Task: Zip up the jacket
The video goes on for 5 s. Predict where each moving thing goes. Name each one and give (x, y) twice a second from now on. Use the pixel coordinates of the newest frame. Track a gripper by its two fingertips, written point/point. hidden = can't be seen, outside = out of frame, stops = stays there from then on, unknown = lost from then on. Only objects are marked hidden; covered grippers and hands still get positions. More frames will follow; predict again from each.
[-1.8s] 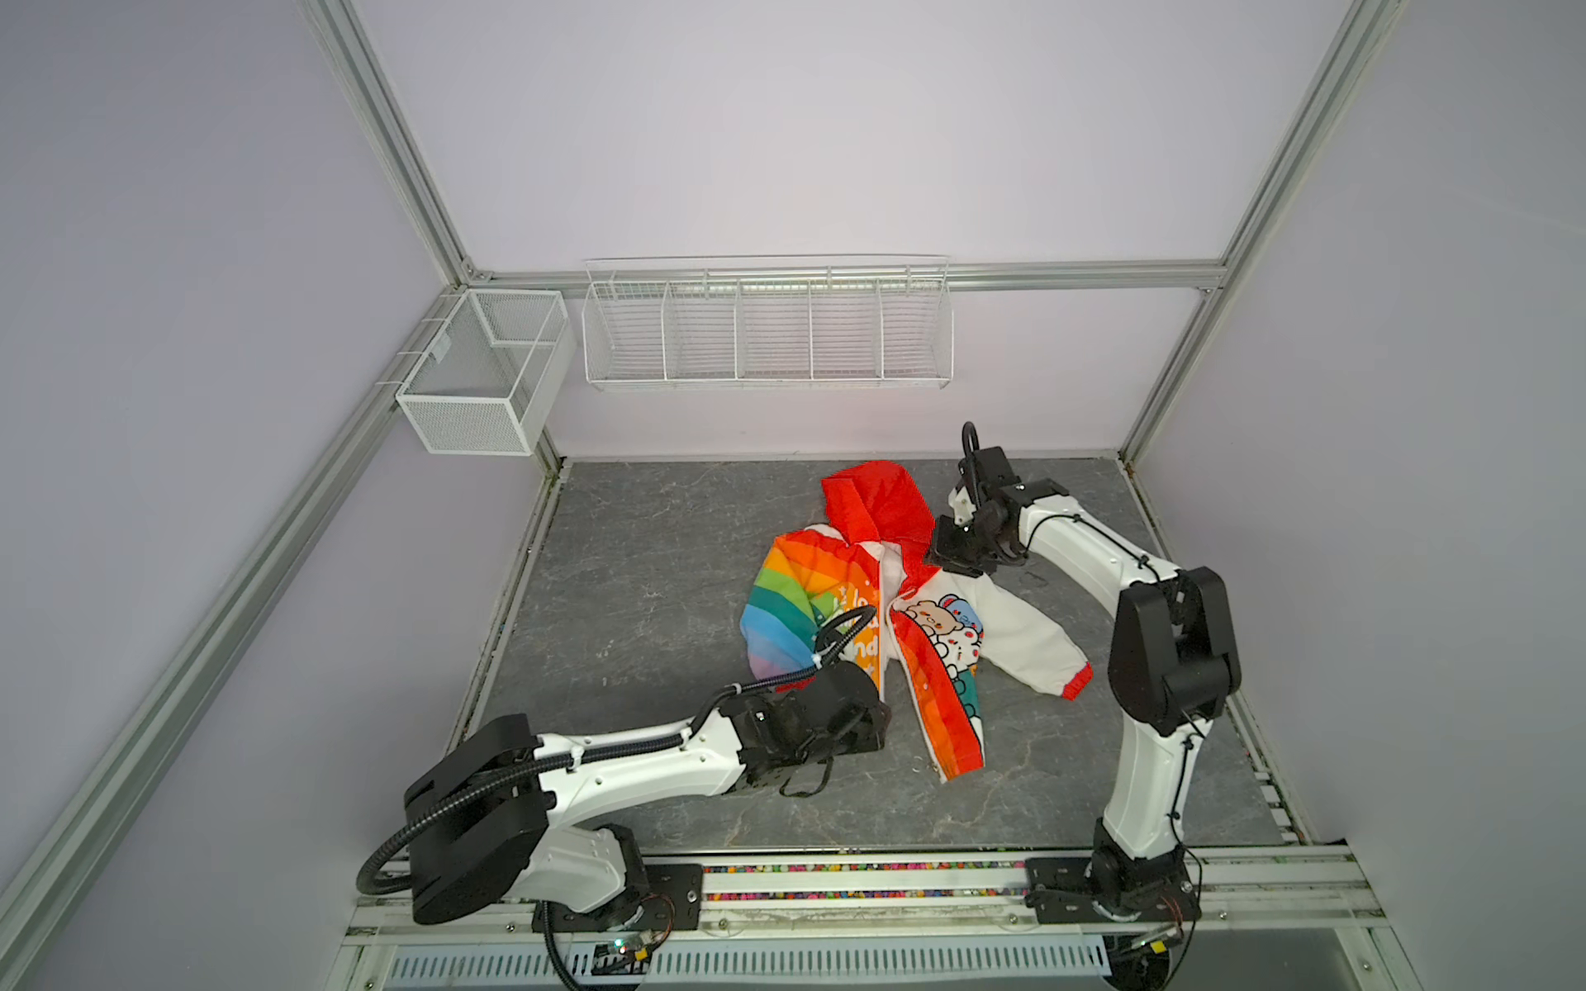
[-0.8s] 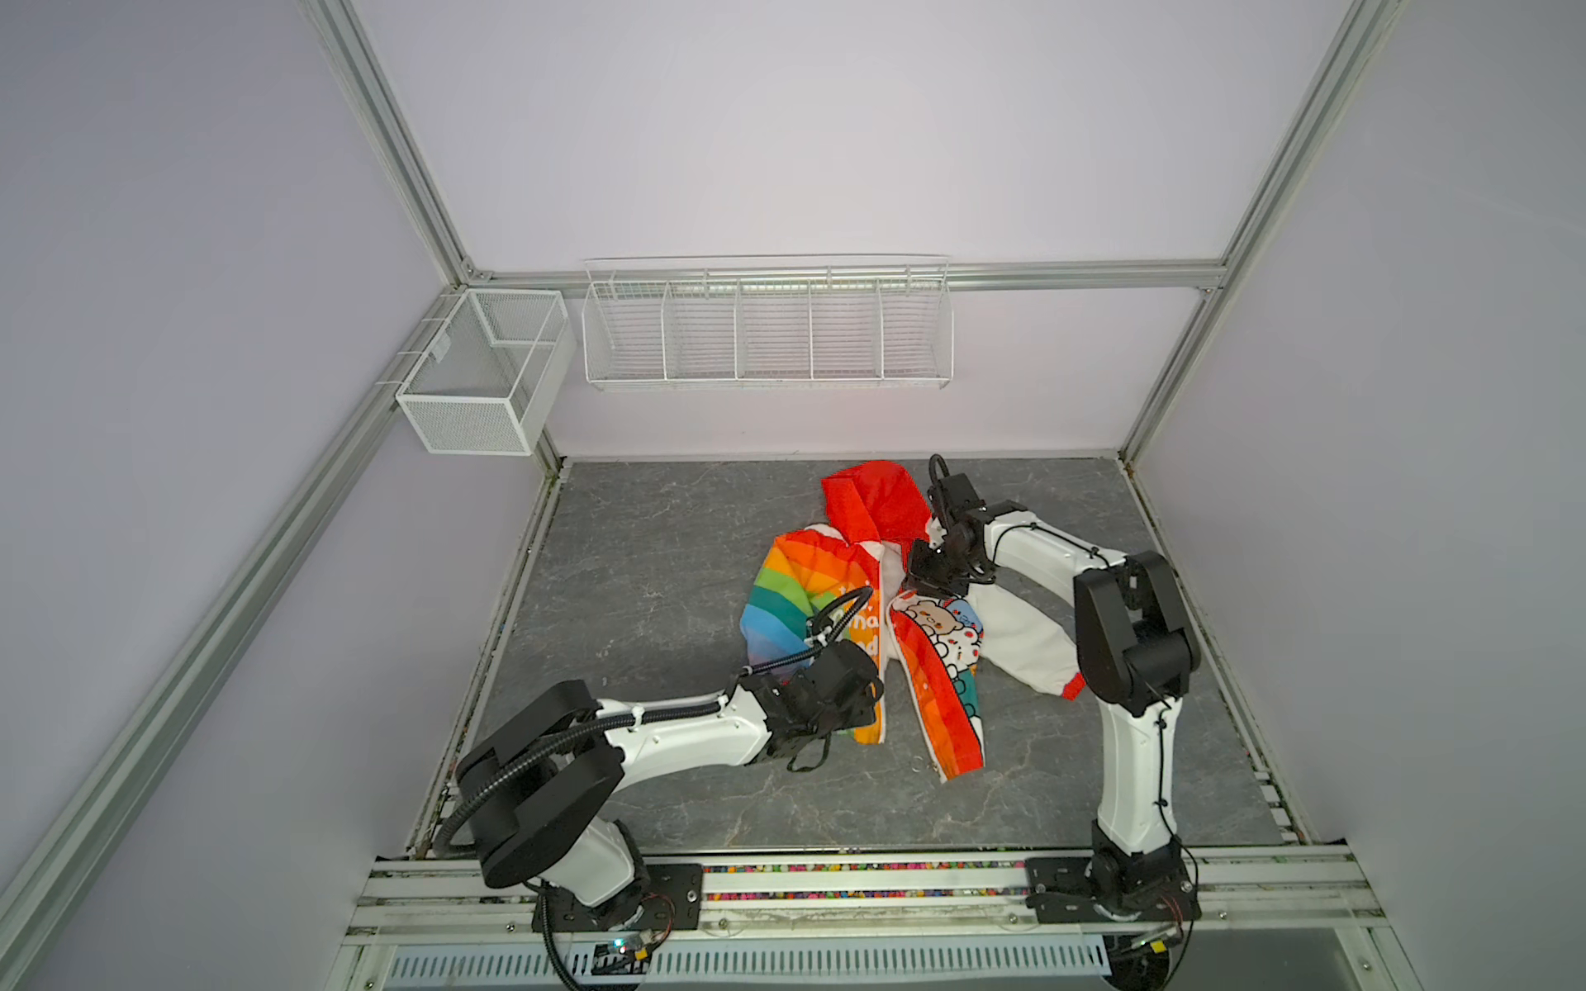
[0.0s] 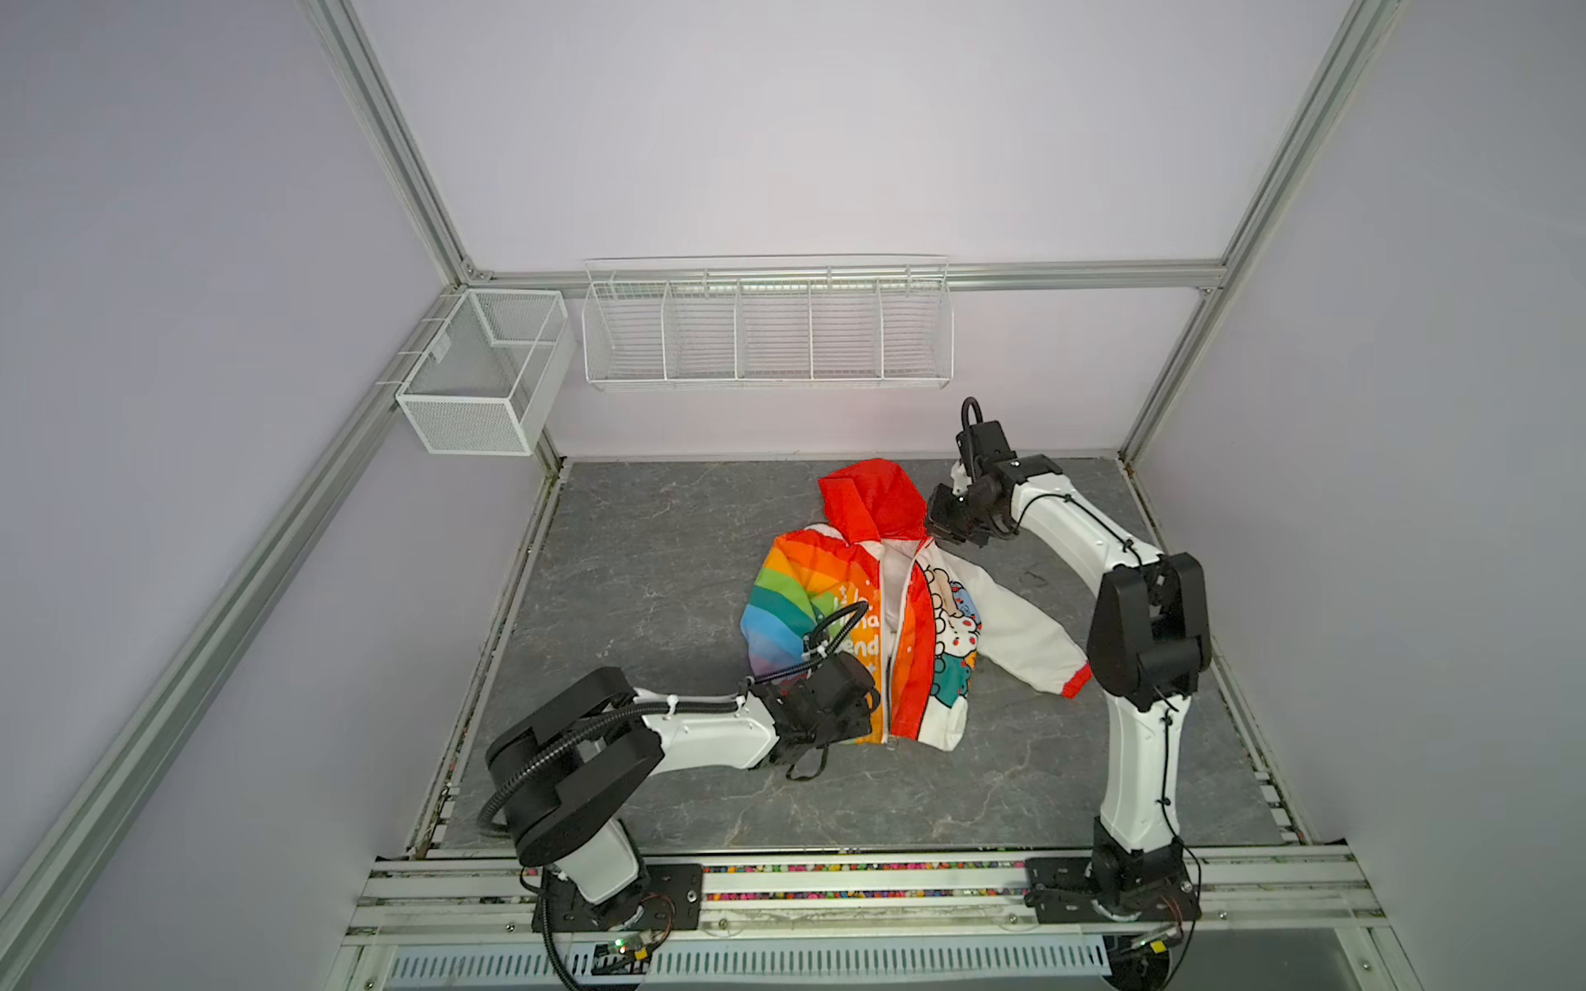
robot's left gripper: (852, 711)/(860, 709) (852, 711)/(860, 709) (849, 711)/(858, 709) (854, 693)/(866, 691) (852, 692)/(861, 690) (841, 695)/(847, 693) (841, 694)/(846, 692) (836, 692)/(844, 690) (866, 692)/(872, 690) (868, 695)/(874, 693) (850, 673)/(860, 670)
robot's right gripper: (929, 531)/(931, 532) (931, 533)/(940, 536) (948, 541)/(988, 552) (954, 671)/(992, 676) (948, 690)/(969, 693) (979, 684)/(981, 684) (998, 689)/(1011, 692) (980, 665)/(1012, 668) (938, 705)/(954, 705) (951, 718)/(956, 718) (935, 707)/(939, 707)

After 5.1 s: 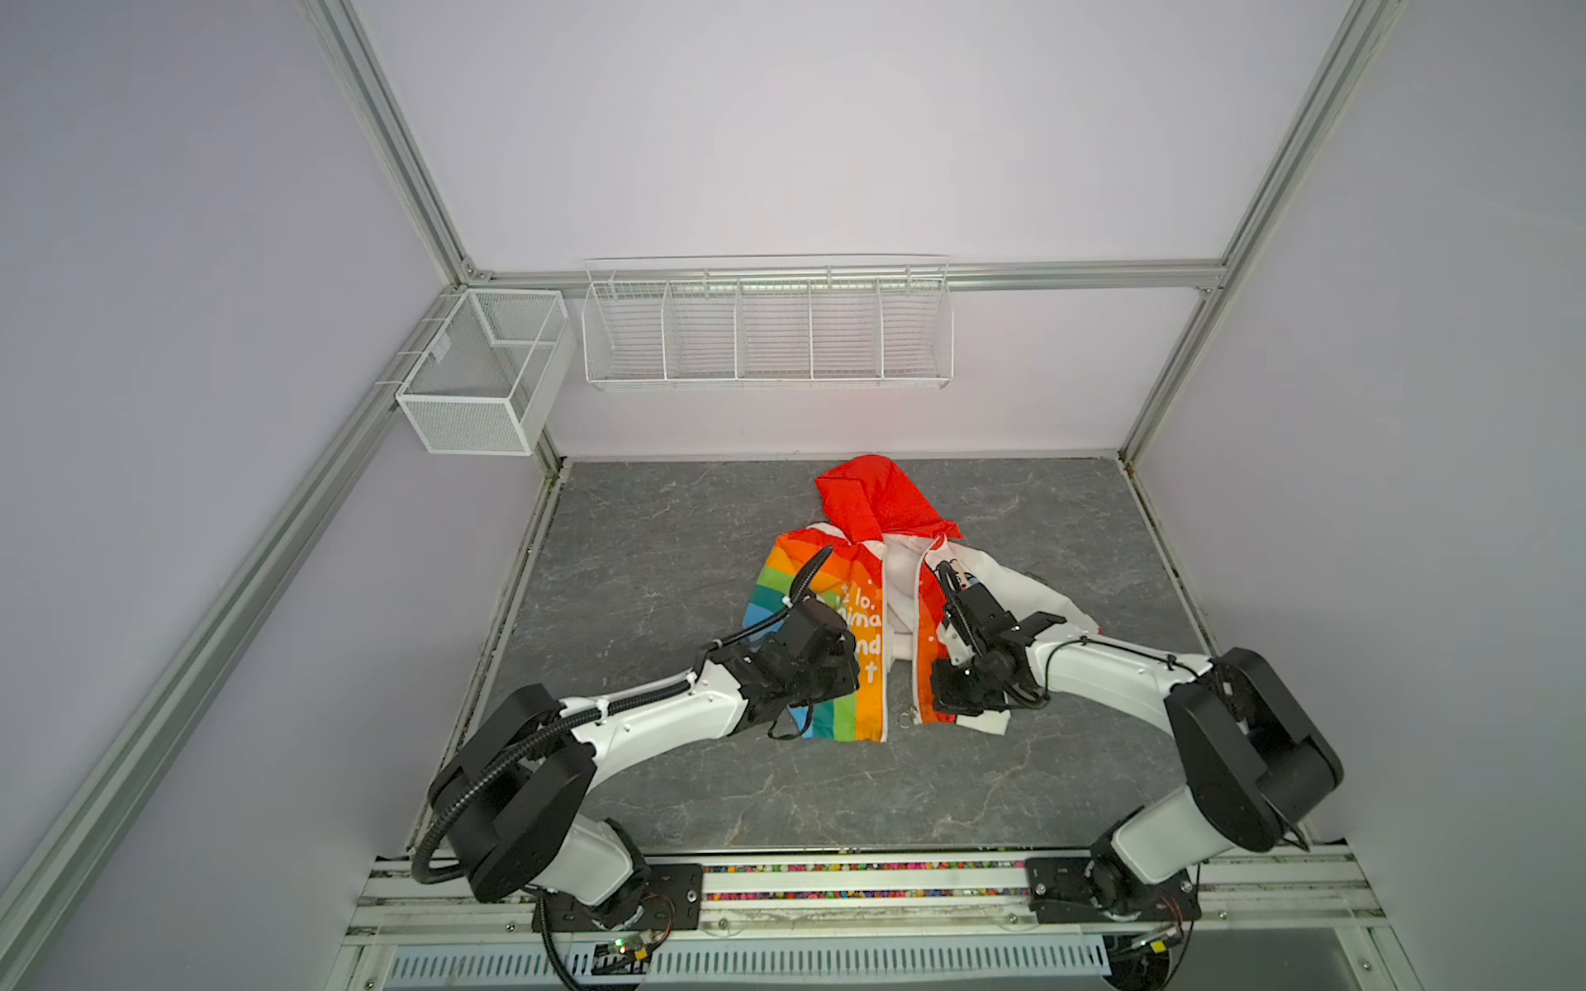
robot's left gripper: (846, 672)/(858, 669) (843, 673)/(862, 668) (905, 676)/(929, 674) (906, 686)/(929, 685) (926, 681)/(943, 681) (940, 673)/(941, 673) (954, 638)/(956, 638) (951, 615)/(952, 615) (949, 588)/(950, 587) (948, 578)/(949, 578) (943, 569)/(944, 568)
robot's right gripper: (935, 706)/(939, 707) (936, 690)/(950, 692) (947, 697)/(958, 699) (956, 704)/(965, 705) (958, 706)/(965, 707) (956, 688)/(967, 690) (947, 675)/(964, 680) (936, 656)/(964, 670) (931, 650)/(966, 675) (924, 629)/(947, 647) (918, 614)/(938, 628)

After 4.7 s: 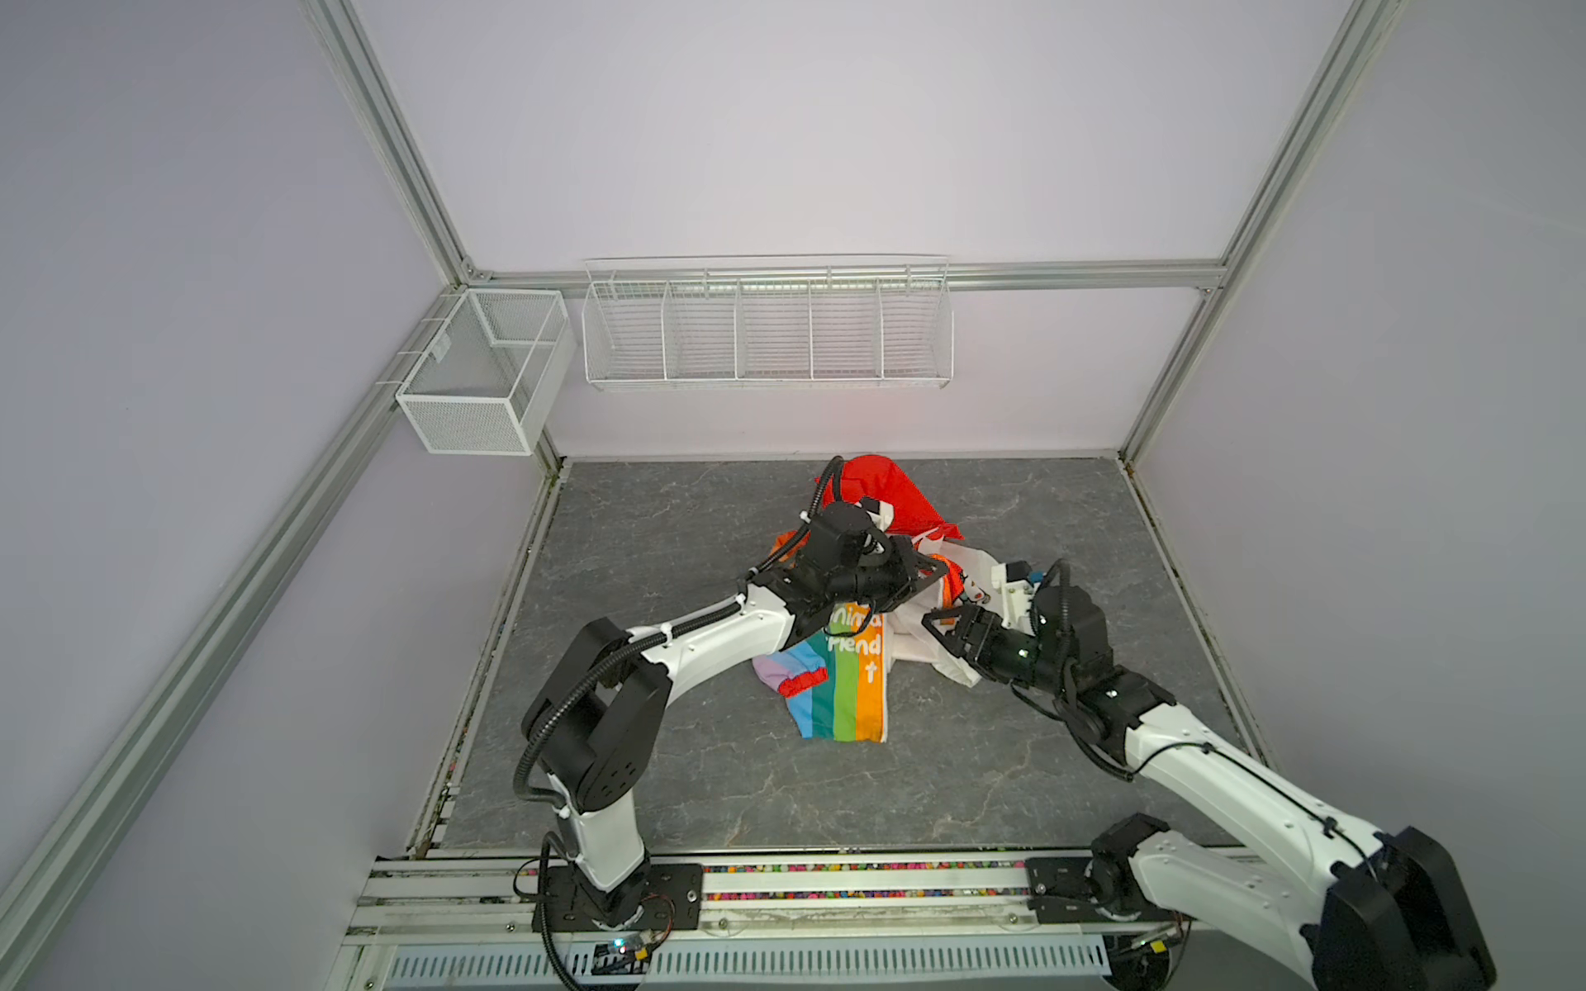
robot's right gripper: (923, 619)/(944, 634) (916, 608)/(933, 622) (911, 601)/(925, 614) (910, 598)/(920, 609) (931, 598)/(937, 606) (937, 609)/(942, 615) (939, 614)/(946, 621) stops

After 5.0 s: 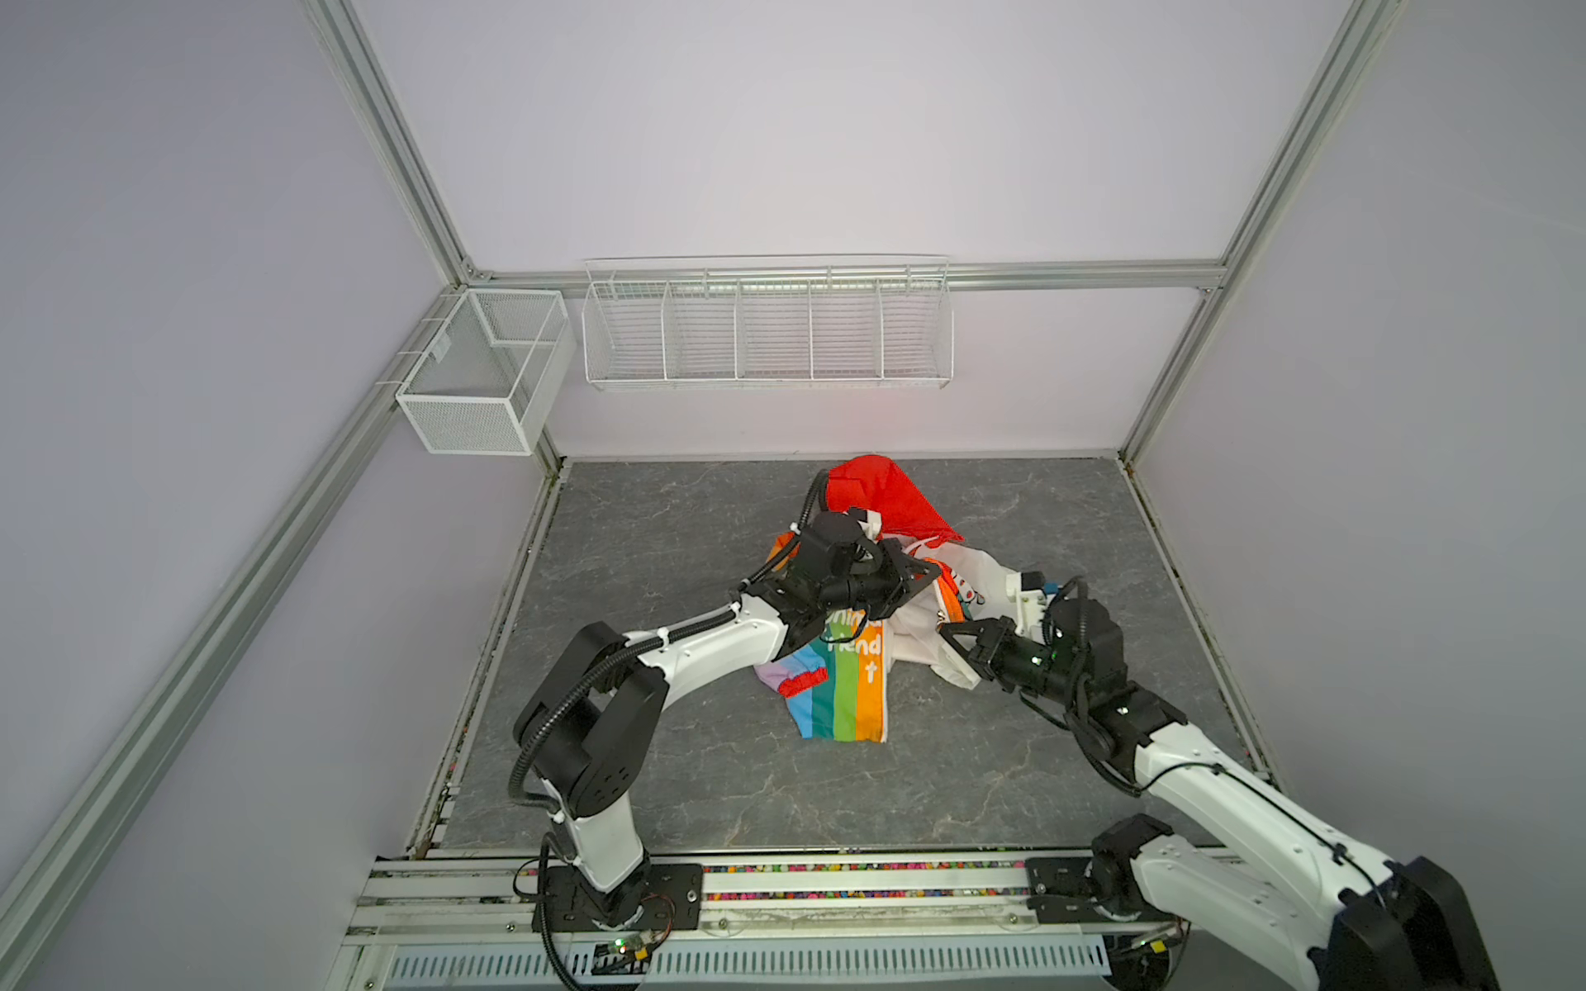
robot's left gripper: (937, 572)/(938, 571) (931, 581)/(931, 580) (927, 572)/(929, 571) (923, 571)/(924, 570) (926, 581)/(935, 571) (927, 610)/(937, 598) (942, 609)/(942, 608) (943, 605)/(944, 604) (943, 597)/(944, 596) (946, 565)/(947, 564) (944, 552)/(945, 551)
robot's right gripper: (941, 630)/(942, 631) (942, 637)/(942, 638) (930, 632)/(931, 633) (925, 631)/(927, 633) (924, 637)/(925, 638) (929, 639)/(930, 640) (932, 643)/(933, 644) (930, 634)/(937, 643) (938, 619)/(965, 643) (953, 590)/(993, 602) (921, 599)/(939, 603)

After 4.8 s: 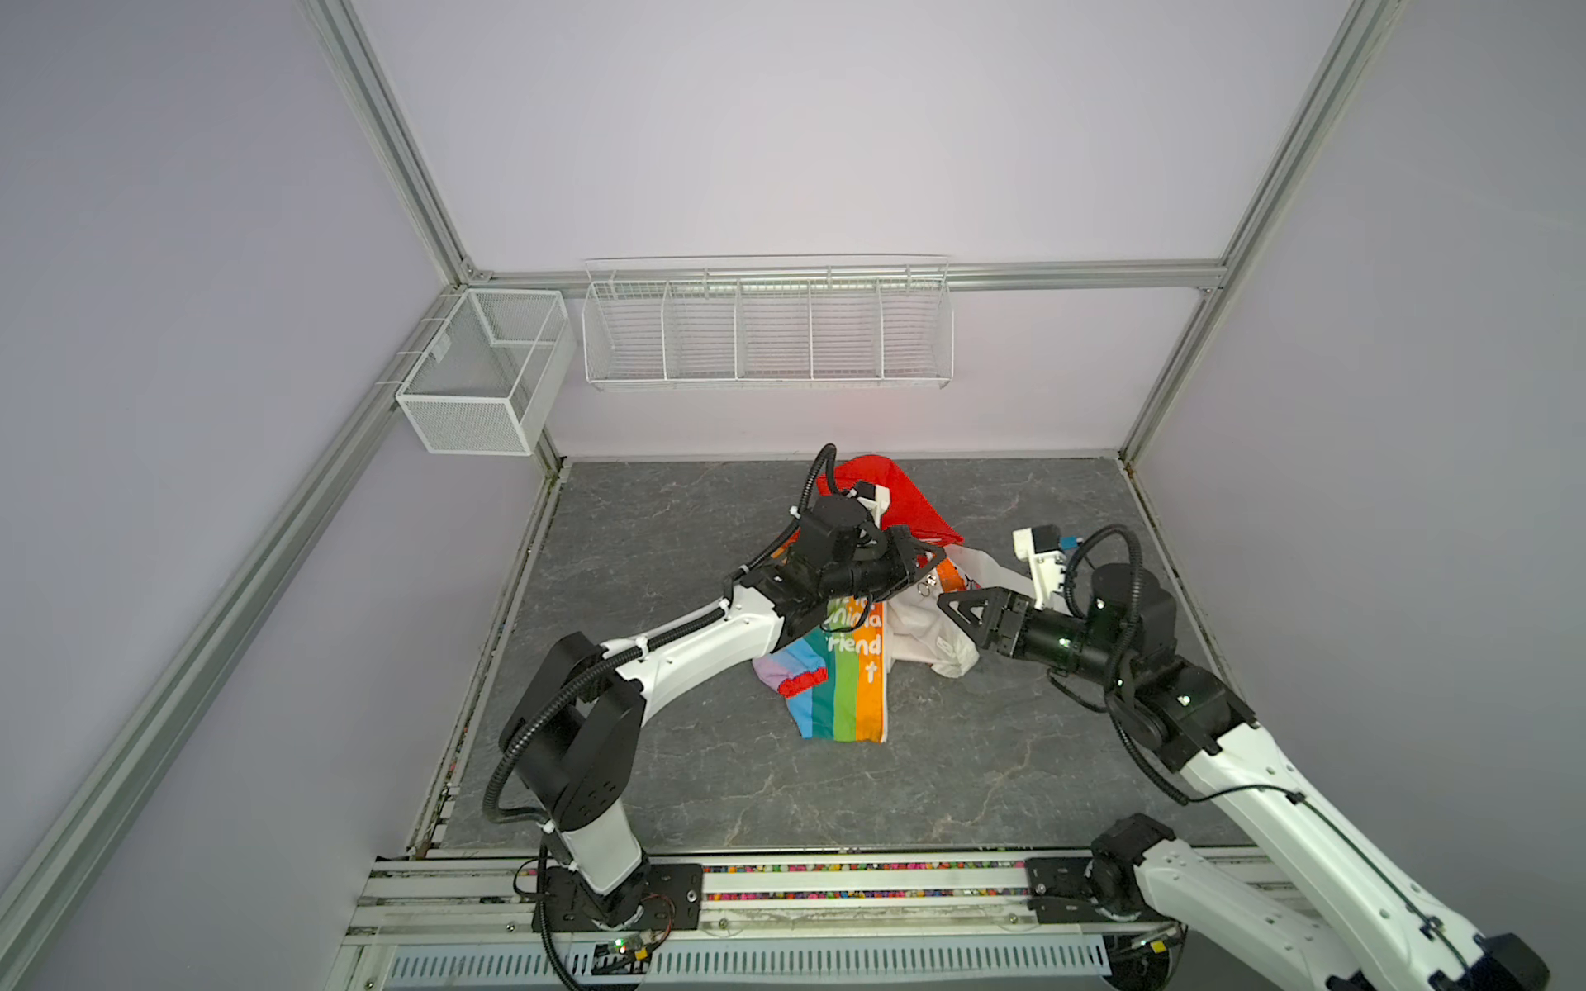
robot's left gripper: (943, 556)/(944, 555) (946, 556)/(947, 555) (951, 543)/(952, 541) (952, 537)/(953, 535) (954, 531)/(954, 530) stops
robot's right gripper: (938, 599)/(958, 605) (915, 593)/(934, 596) (924, 594)/(940, 594) (931, 581)/(941, 580) (928, 576)/(936, 576) (932, 570)/(937, 569) stops

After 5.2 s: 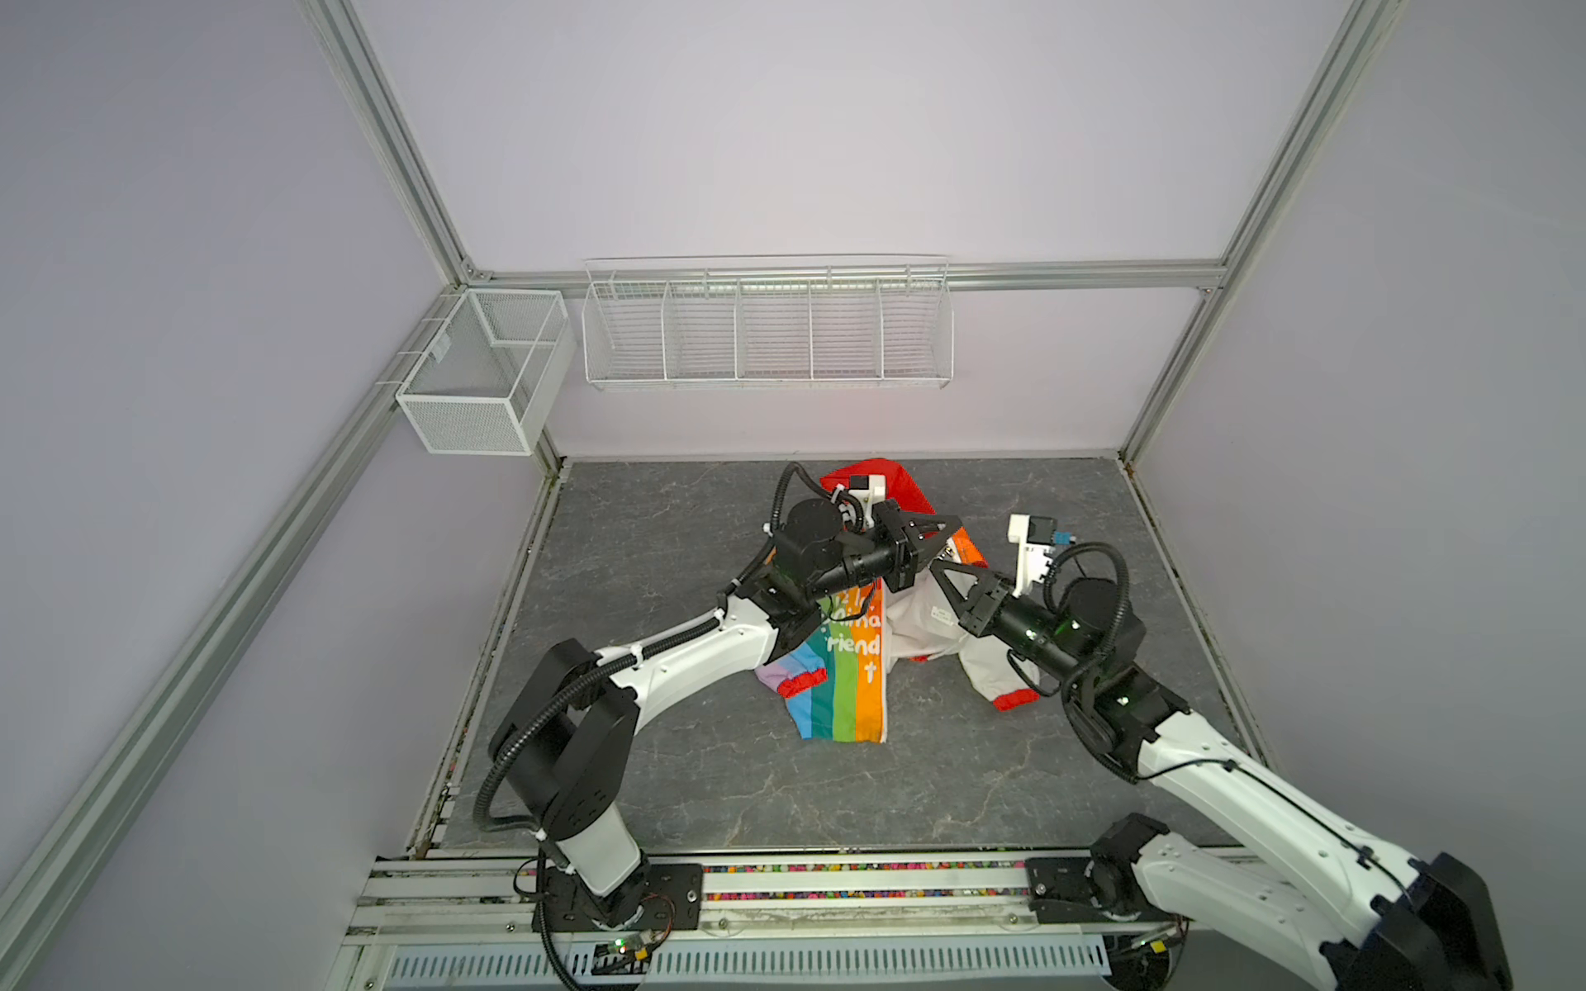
robot's left gripper: (960, 526)/(960, 524) (966, 537)/(966, 536) (965, 535)/(965, 534) (939, 493)/(940, 492) (936, 508)/(937, 507) (922, 587)/(923, 586) (929, 622)/(931, 622) (927, 627)/(937, 625) (924, 650)/(937, 648) (923, 662)/(939, 662) (920, 662)/(936, 664)
robot's right gripper: (932, 564)/(933, 564) (948, 575)/(949, 575) (947, 575)/(947, 576) (939, 580)/(940, 582) (970, 547)/(990, 558) (934, 560)/(955, 589) (906, 586)/(920, 610) (909, 595)/(910, 597) (923, 591)/(924, 592) stops

